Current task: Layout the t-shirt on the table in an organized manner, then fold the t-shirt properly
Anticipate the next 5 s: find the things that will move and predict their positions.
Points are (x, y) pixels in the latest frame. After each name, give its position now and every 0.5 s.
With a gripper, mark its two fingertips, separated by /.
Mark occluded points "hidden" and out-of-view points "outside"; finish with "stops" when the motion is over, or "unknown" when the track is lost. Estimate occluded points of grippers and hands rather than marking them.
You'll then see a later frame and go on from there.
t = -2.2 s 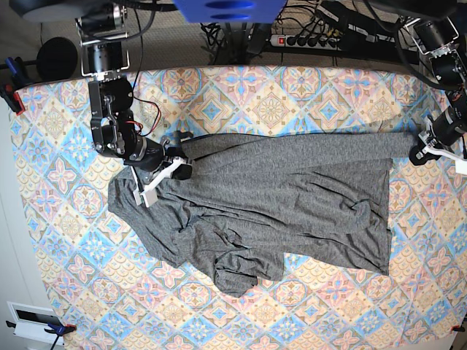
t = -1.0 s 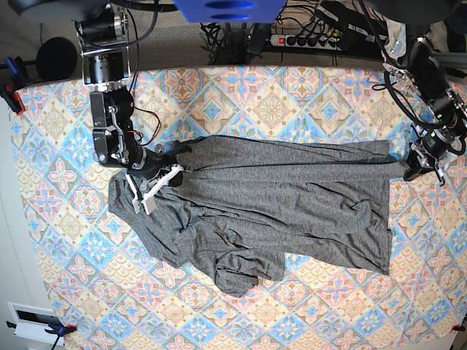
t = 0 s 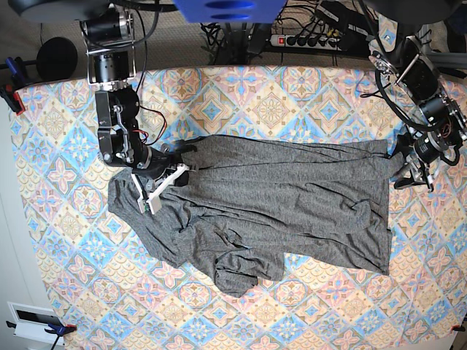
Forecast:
grey t-shirt: (259, 203) (259, 203) (259, 203) (259, 203) (259, 203) (259, 203) (259, 203) (259, 203) (259, 203) (262, 202) (263, 192)
robot's left gripper: (390, 170)/(395, 188) (413, 168)/(421, 187) (421, 154)/(426, 173) (420, 148)/(425, 168) (419, 142)/(424, 162) (409, 155)/(406, 173) (389, 136)/(387, 154) (388, 135)/(384, 153) (377, 147)/(374, 161) (380, 147)/(380, 147) (396, 131)/(396, 132)
robot's right gripper: (185, 176)/(185, 176) (195, 188)/(184, 188) (118, 175)/(110, 168) (156, 156)/(150, 148) (165, 152)/(160, 143) (168, 155)/(168, 154) (168, 156)/(168, 155) (169, 156)/(168, 155) (168, 156)/(168, 156) (178, 148)/(178, 148) (166, 133)/(166, 132)

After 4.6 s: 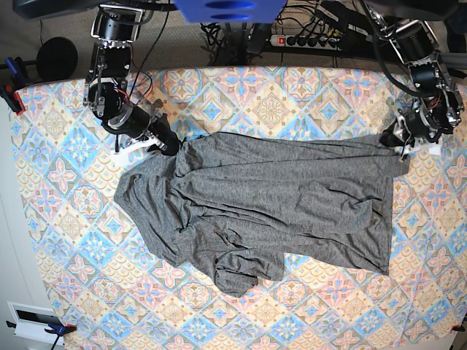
grey t-shirt: (263, 201) (263, 190) (263, 181) (261, 178) (267, 187) (269, 195) (266, 200) stops
robot's left gripper: (382, 143)/(381, 144) (397, 126)/(397, 127) (395, 108)/(395, 109) (390, 121)/(389, 122) (389, 155)/(388, 156) (395, 165)/(395, 166) (401, 158)/(401, 159) (401, 158)/(400, 169) (401, 157)/(400, 169) (401, 155)/(400, 167) (401, 152)/(400, 164)
robot's right gripper: (178, 146)/(177, 145) (165, 127)/(165, 126) (164, 110)/(163, 110) (164, 114)/(163, 114) (177, 159)/(177, 158) (179, 172)/(178, 172) (165, 167)/(165, 166) (163, 172)/(158, 166) (113, 182)/(106, 171) (141, 171)/(134, 160) (126, 164)/(121, 152)

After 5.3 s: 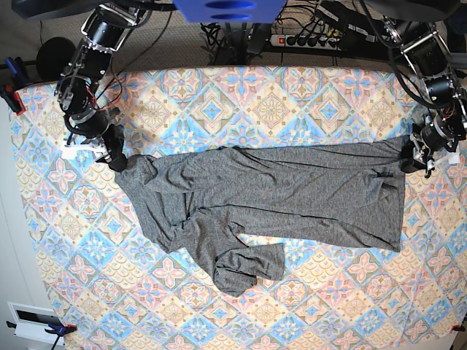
grey t-shirt: (266, 201) (266, 201) (266, 201) (266, 201) (266, 201) (266, 201) (267, 200) (266, 192) (264, 176) (262, 167) (260, 162)
robot's left gripper: (401, 152)/(400, 164) (401, 152)/(400, 164) (400, 150)/(399, 163) (404, 123)/(396, 146) (410, 123)/(401, 144) (393, 143)/(383, 164) (382, 147)/(381, 148) (384, 135)/(383, 136) (400, 114)/(399, 115) (402, 104)/(401, 105) (401, 94)/(400, 95)
robot's right gripper: (128, 164)/(124, 152) (149, 164)/(144, 152) (149, 157)/(148, 156) (149, 156)/(149, 156) (149, 156)/(149, 156) (151, 156)/(150, 155) (151, 156)/(150, 155) (154, 148)/(154, 148) (131, 135)/(131, 134) (125, 117)/(125, 116) (123, 112)/(123, 111)

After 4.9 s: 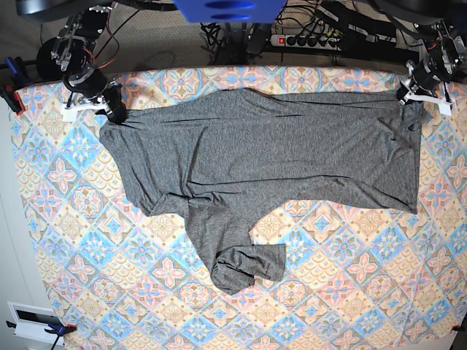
robot's right gripper: (124, 113)/(124, 112) (115, 111)/(115, 111) (114, 105)/(114, 104) (116, 103)/(115, 102) (108, 103)/(103, 96) (104, 102)/(100, 100) (162, 68)/(162, 68) (189, 54)/(189, 54) (195, 62)/(195, 62) (208, 58)/(208, 58) (211, 60)/(211, 60)

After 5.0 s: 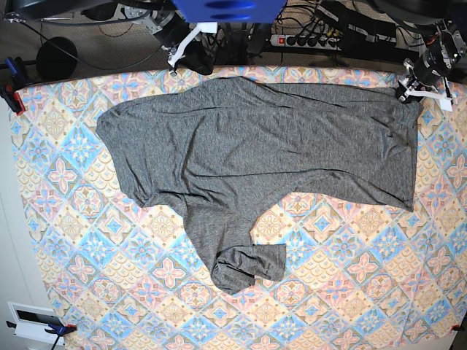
robot's right gripper: (211, 60)/(211, 60) (201, 36)/(202, 36) (182, 90)/(182, 90) (184, 83)/(184, 83) (187, 59)/(187, 59) (215, 57)/(215, 57) (232, 68)/(232, 68) (242, 74)/(242, 74) (233, 72)/(233, 72) (223, 101)/(223, 102) (229, 126)/(229, 126)

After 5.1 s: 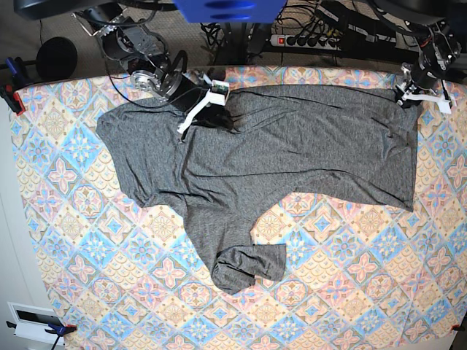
robot's right gripper: (226, 129)/(226, 129) (225, 135)/(223, 141) (229, 134)/(222, 147) (227, 102)/(222, 118) (222, 103)/(218, 114) (219, 108)/(219, 111) (221, 113)/(219, 118) (217, 128)/(217, 130) (218, 133)/(216, 140) (217, 149)/(207, 164) (104, 178)/(92, 176)

